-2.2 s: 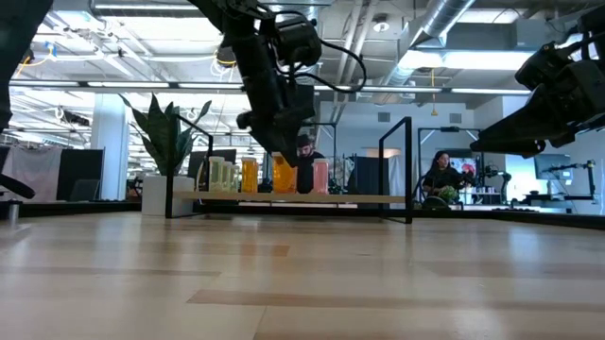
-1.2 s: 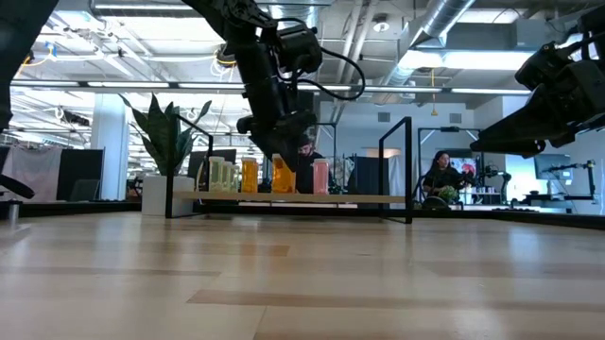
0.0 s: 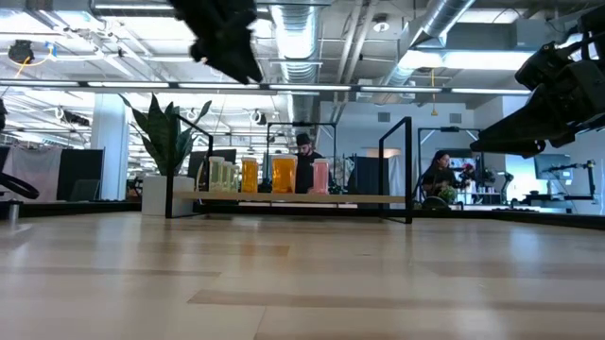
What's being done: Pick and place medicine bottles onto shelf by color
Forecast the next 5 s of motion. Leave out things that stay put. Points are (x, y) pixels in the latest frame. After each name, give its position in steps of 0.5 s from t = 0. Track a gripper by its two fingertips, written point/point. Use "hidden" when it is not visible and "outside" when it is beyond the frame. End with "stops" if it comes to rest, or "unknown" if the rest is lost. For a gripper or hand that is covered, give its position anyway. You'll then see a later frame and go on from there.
robot's left gripper: (251, 84)/(264, 83) (211, 76)/(217, 68) (194, 90)/(197, 79) (187, 97)/(190, 87) (184, 113)/(188, 104) (183, 115)/(188, 108) (169, 108)/(170, 98) (166, 91)/(166, 81) stops
robot's right gripper: (479, 138)/(471, 149) (479, 139)/(471, 149) (479, 139)/(471, 149) (479, 139)/(471, 149) (479, 139)/(471, 149) (479, 138)/(471, 149) (479, 139)/(471, 149) (479, 139)/(471, 149) (479, 139)/(471, 149) (479, 128)/(470, 140) (482, 76)/(472, 98)

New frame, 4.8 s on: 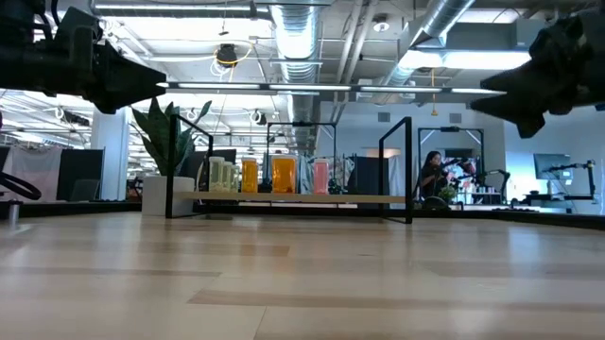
robot's right gripper: (481, 92)/(471, 111) (471, 78)/(468, 98) (464, 79)/(465, 99) (474, 48)/(465, 64) (462, 79)/(461, 90) (461, 85)/(461, 95) (460, 106)/(460, 114) stops

